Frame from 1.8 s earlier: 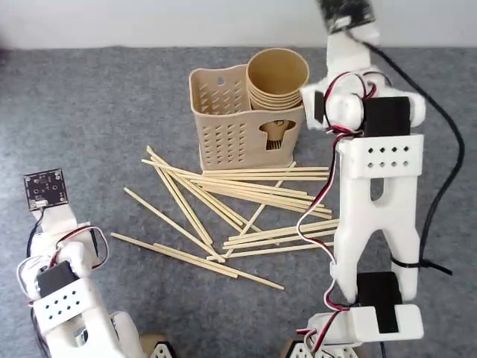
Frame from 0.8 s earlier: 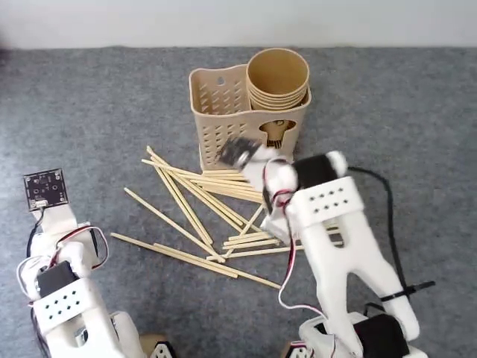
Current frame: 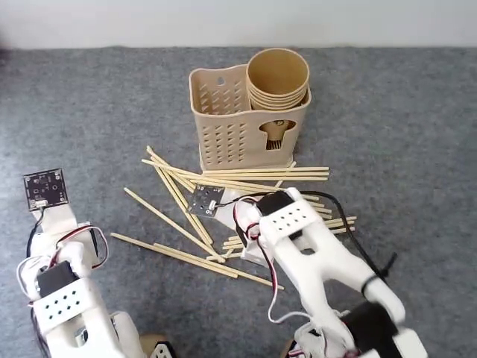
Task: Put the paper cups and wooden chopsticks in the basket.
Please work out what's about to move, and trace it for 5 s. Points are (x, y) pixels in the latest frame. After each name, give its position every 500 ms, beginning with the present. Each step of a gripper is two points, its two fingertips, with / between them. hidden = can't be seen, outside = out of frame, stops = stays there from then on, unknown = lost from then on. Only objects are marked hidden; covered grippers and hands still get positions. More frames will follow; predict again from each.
wooden chopstick: (288, 233) (288, 236) (285, 239) (270, 222) (255, 204) (224, 154) (211, 104) (240, 51) (231, 54) (209, 102) (209, 102)
wooden chopstick: (273, 251) (271, 245) (287, 243) (287, 238) (287, 233) (274, 284) (294, 309) stops
wooden chopstick: (195, 186) (193, 187) (181, 203) stops
wooden chopstick: (198, 195) (195, 198) (180, 219) stops
wooden chopstick: (292, 228) (291, 233) (283, 236) (277, 229) (270, 222) stops
wooden chopstick: (227, 208) (224, 210) (212, 221) (214, 221) stops
right gripper: (247, 251)/(267, 219) (246, 243)/(259, 221) (250, 233)/(254, 227) (246, 215)/(251, 210) (243, 197)/(248, 193) (217, 149)/(225, 145) (203, 95)/(214, 91) (233, 42)/(245, 40) (225, 52)/(236, 50) (233, 78)/(269, 67) (252, 143)/(284, 133)

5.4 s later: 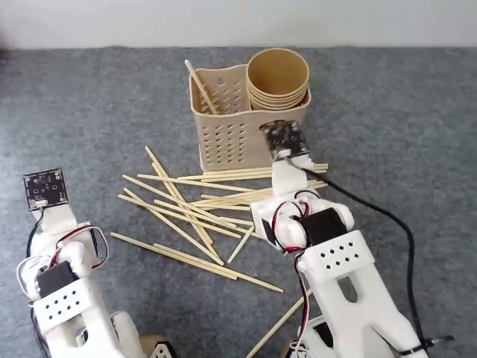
wooden chopstick: (270, 226) (270, 226) (270, 226) (264, 224) (257, 212) (242, 201) (225, 212) (223, 217) stops
right gripper: (267, 195)/(295, 186) (255, 220)/(278, 203) (243, 223)/(263, 203) (239, 215)/(250, 203) (239, 199)/(244, 193) (222, 176)/(228, 171) (202, 151)/(212, 145) (203, 163)/(224, 150) (210, 215)/(231, 193) (208, 222)/(223, 205) (203, 217)/(212, 207)

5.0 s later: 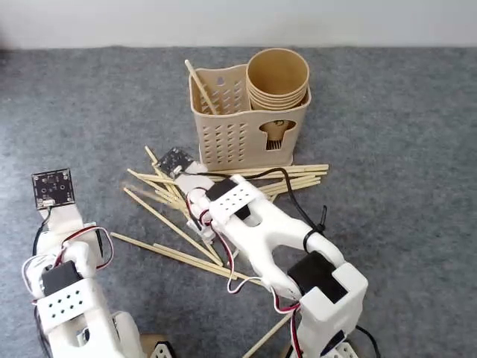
wooden chopstick: (209, 102) (209, 102) (209, 102) (209, 102) (209, 102) (209, 102) (224, 100) (238, 97) stops
wooden chopstick: (180, 201) (175, 177) (165, 134) (170, 85) (188, 65) (208, 53) (229, 73) (241, 97) stops
wooden chopstick: (180, 209) (195, 195) (205, 162) (202, 190) (186, 206) (166, 216) (159, 220) stops
wooden chopstick: (222, 216) (218, 207) (216, 197) (217, 199) (220, 201) (222, 202) (224, 204) stops
wooden chopstick: (262, 215) (271, 220) (282, 224) stops
wooden chopstick: (211, 222) (212, 213) (213, 205) (212, 220) stops
right gripper: (203, 217)/(212, 207) (203, 198)/(209, 193) (197, 175)/(205, 169) (197, 136)/(207, 130) (202, 102)/(213, 98) (208, 71)/(220, 69) (217, 72)/(240, 66) (224, 103)/(259, 93) (235, 154)/(265, 143) (241, 201)/(263, 184) (238, 208)/(255, 190)

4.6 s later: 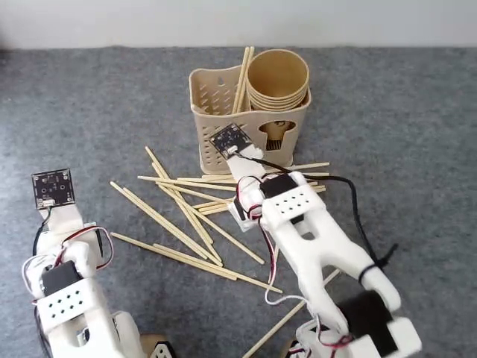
wooden chopstick: (291, 314) (291, 314) (294, 325) stops
wooden chopstick: (225, 204) (227, 203) (227, 192) (240, 212) (222, 234) stops
wooden chopstick: (262, 200) (262, 198) (262, 198) (262, 198) (262, 198) (262, 198) (262, 198) (262, 198) (262, 198) (258, 204) (249, 209)
wooden chopstick: (265, 171) (268, 170) (308, 172) stops
wooden chopstick: (200, 185) (200, 186) (211, 174) stops
right gripper: (238, 207)/(259, 188) (238, 208)/(253, 190) (241, 204)/(247, 199) (237, 201)/(243, 195) (230, 200)/(238, 195) (234, 214)/(251, 199) (238, 219)/(258, 199) (238, 213)/(258, 192) (237, 214)/(256, 194) (238, 212)/(251, 197) (239, 200)/(245, 195)

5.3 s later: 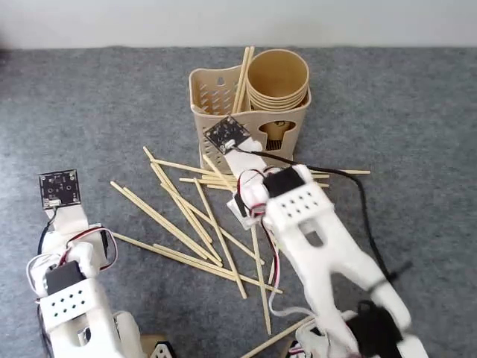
wooden chopstick: (220, 238) (218, 238) (179, 251) (170, 255) stops
wooden chopstick: (244, 203) (225, 176) (204, 100) (230, 30) (228, 66) (233, 98) stops
left gripper: (83, 239)/(75, 241) (83, 239)/(75, 241) (83, 239)/(75, 241) (83, 239)/(75, 241) (83, 239)/(75, 241) (83, 239)/(75, 241) (83, 239)/(75, 241) (83, 239)/(75, 241) (83, 239)/(75, 241) (83, 239)/(75, 241) (104, 226)/(94, 226)
right gripper: (238, 194)/(244, 189) (224, 181)/(232, 177) (200, 103)/(211, 98) (223, 23)/(233, 22) (220, 48)/(243, 43) (225, 97)/(253, 89) (239, 162)/(252, 158) (262, 199)/(269, 196) (280, 219)/(286, 217) (298, 240)/(304, 238) (303, 244)/(309, 241)

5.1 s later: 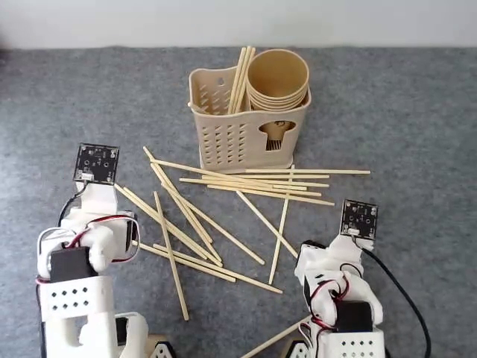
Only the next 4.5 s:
wooden chopstick: (159, 220) (159, 220) (159, 220) (146, 225) (133, 230) (120, 236) (118, 215) (116, 194) (130, 179) (138, 119)
wooden chopstick: (174, 225) (174, 225) (174, 225) (157, 233) (140, 240) (124, 248) stops
wooden chopstick: (171, 255) (171, 255) (171, 255) (152, 268) (133, 281) (115, 295) stops
left gripper: (110, 222)/(99, 222) (123, 212)/(104, 211) (138, 200)/(110, 198) (133, 200)/(112, 199) (127, 199)/(114, 199) (122, 199)/(116, 199) (121, 178)/(115, 178) (120, 157)/(114, 157) (136, 129)/(129, 129) (141, 65)/(131, 66)

